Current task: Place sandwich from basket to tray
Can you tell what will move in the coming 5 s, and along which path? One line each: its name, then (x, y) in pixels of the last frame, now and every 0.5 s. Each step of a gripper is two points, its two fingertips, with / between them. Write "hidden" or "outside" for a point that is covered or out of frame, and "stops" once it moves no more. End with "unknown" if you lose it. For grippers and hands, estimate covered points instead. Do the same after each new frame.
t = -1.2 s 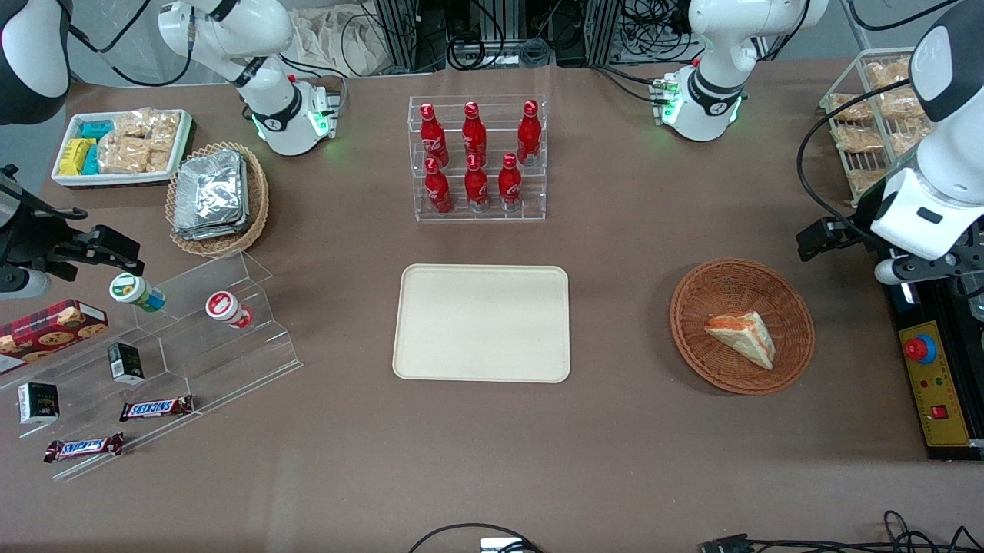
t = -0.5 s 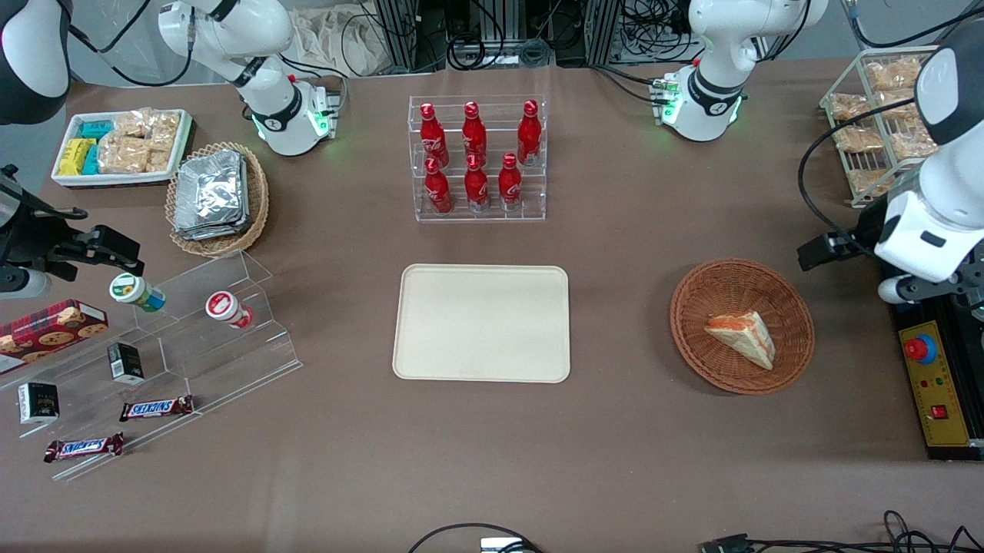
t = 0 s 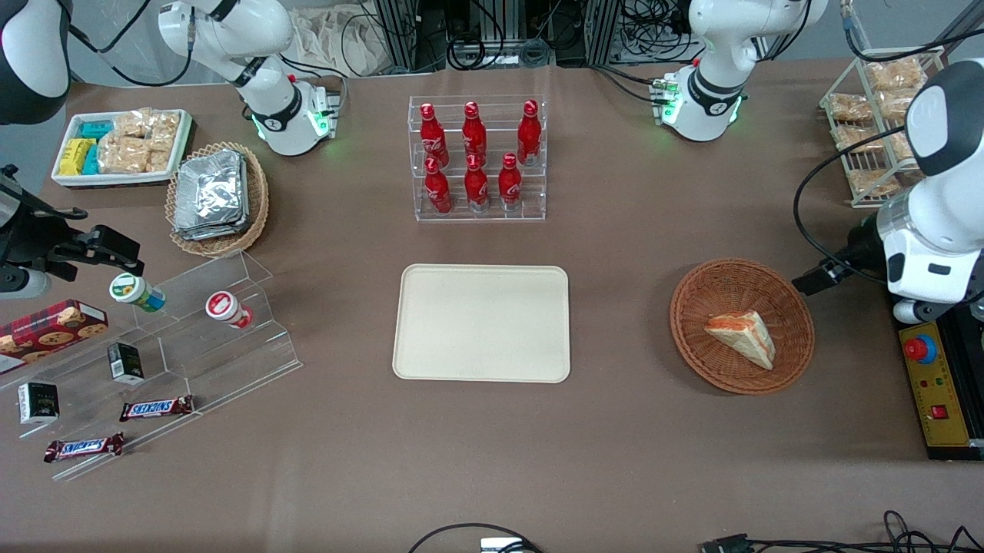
wrapped triangular sandwich: (744, 336) (744, 336) (744, 336) (744, 336) (745, 339) (767, 336) (780, 332) (742, 324) (703, 317) (604, 322) (547, 329)
gripper: (799, 285)/(842, 255) (773, 319)/(803, 286) (749, 338)/(770, 303) (735, 343)/(754, 308) (742, 341)/(750, 325) (754, 337)/(761, 325) (797, 323)/(804, 316) (799, 311)/(810, 305) (700, 299)/(712, 297) (598, 303)/(609, 302) (544, 310)/(553, 310)

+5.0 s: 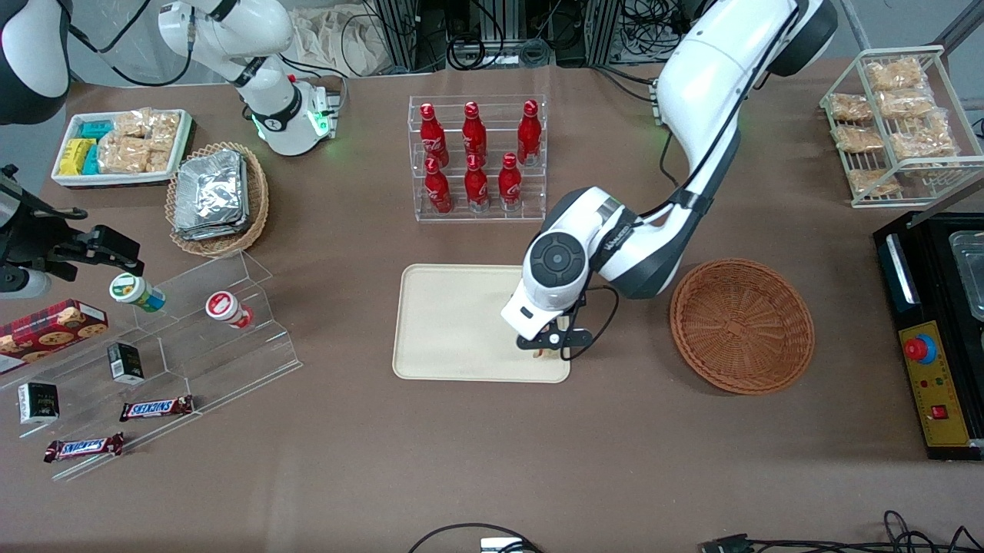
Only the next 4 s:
gripper: (544, 310)/(553, 310) (536, 316)/(544, 316) (529, 318)/(550, 316) (519, 318)/(561, 316) (521, 326)/(564, 319) (567, 310)/(614, 298) (632, 293)/(683, 282) (719, 275)/(776, 267) (788, 260)/(849, 258)

